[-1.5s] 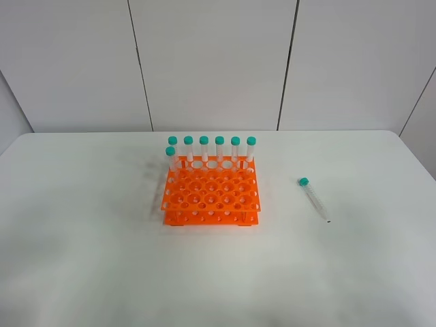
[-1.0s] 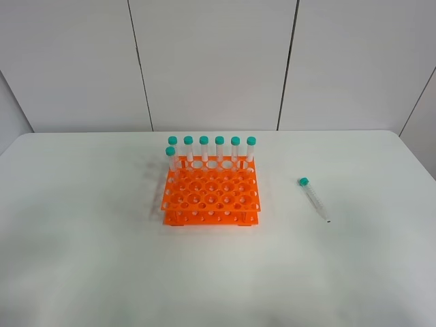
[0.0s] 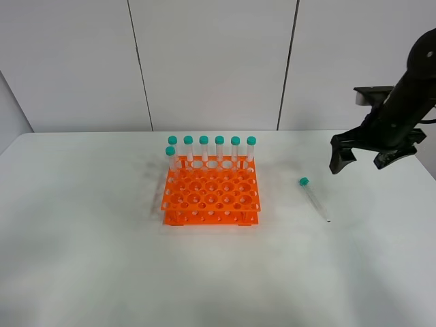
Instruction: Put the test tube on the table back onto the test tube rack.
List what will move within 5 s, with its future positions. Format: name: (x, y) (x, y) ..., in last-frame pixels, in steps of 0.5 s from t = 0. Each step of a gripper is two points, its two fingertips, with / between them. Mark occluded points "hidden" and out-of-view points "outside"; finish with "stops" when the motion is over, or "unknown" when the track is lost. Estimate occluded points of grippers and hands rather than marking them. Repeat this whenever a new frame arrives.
clear test tube with green cap: (314, 198) (314, 198) (314, 198) (314, 198) (316, 198) (330, 172) (361, 168) (312, 139) (259, 191) (249, 183) (240, 176)
right gripper: (334, 173)/(379, 168) (321, 186)/(363, 181) (309, 199)/(348, 193) (301, 209)/(334, 204) (313, 210)/(328, 207) (332, 186)/(340, 183) (364, 188)/(370, 183) (315, 162)/(312, 152) (266, 212)/(263, 202) (254, 204)/(251, 195) (245, 197)/(242, 188)

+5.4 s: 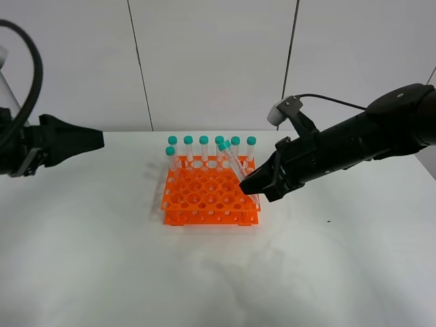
clear test tube with green cap: (240, 173) (238, 170) (237, 172) (235, 174) stops
left gripper: (103, 140)/(98, 136) (186, 120)/(165, 134) (212, 129)/(189, 137) (237, 137)/(212, 141) (242, 139)/(217, 142) (239, 139)/(220, 142) (233, 141)/(224, 141) stops
right gripper: (244, 193)/(241, 185) (242, 191)/(239, 181) (241, 193)/(238, 184) (239, 196)/(236, 186) (237, 196)/(234, 186) (235, 194)/(232, 184) (235, 193)/(232, 183) (231, 193)/(235, 181) (252, 185)/(261, 171) (306, 179)/(336, 166) (359, 184)/(411, 176)

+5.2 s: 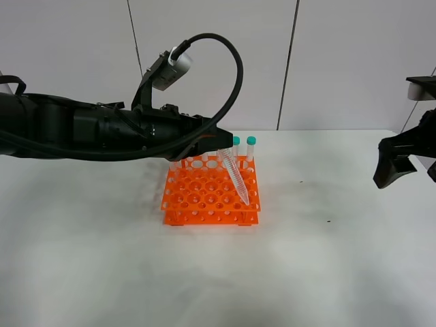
clear test tube with green cap: (232, 172) (232, 172) (232, 172) (209, 154) (182, 133) (179, 135) (182, 142) (185, 150) (189, 157) stops
left gripper: (232, 141)/(226, 140) (232, 141)/(226, 140) (232, 141)/(226, 140) (209, 132)/(208, 123) (180, 120)/(187, 103) (183, 121)/(185, 106) (193, 125)/(187, 114) (200, 132)/(191, 121) (207, 142)/(198, 129) stops
right gripper: (379, 188)/(435, 181) (427, 268)/(435, 266) outside outside outside outside outside outside outside outside outside

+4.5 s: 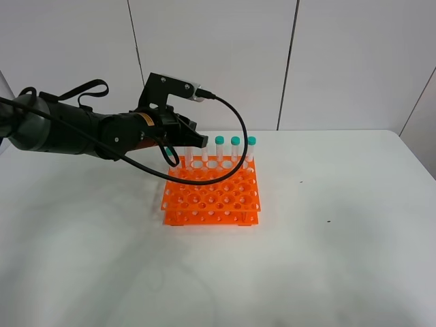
clear test tube with green cap: (188, 157) (188, 158) (188, 159) (187, 161) (188, 167) stops
left gripper: (206, 142)/(196, 129) (205, 144)/(196, 131) (204, 146)/(195, 133) (204, 148)/(194, 135) (206, 156)/(195, 144) (206, 157)/(195, 146) (205, 158)/(195, 147) (205, 160)/(194, 148) (205, 162)/(194, 150) (205, 162)/(195, 150) (201, 139)/(192, 127)

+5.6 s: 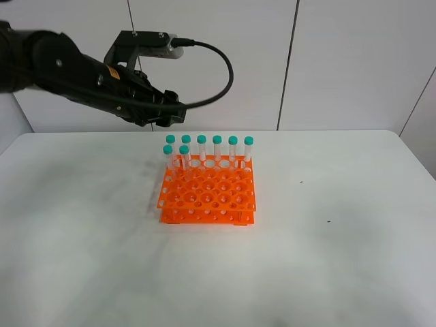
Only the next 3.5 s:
left gripper: (183, 117)/(176, 97) (150, 148)/(121, 145) (87, 175)/(66, 171) (25, 202)/(11, 196) outside outside outside outside

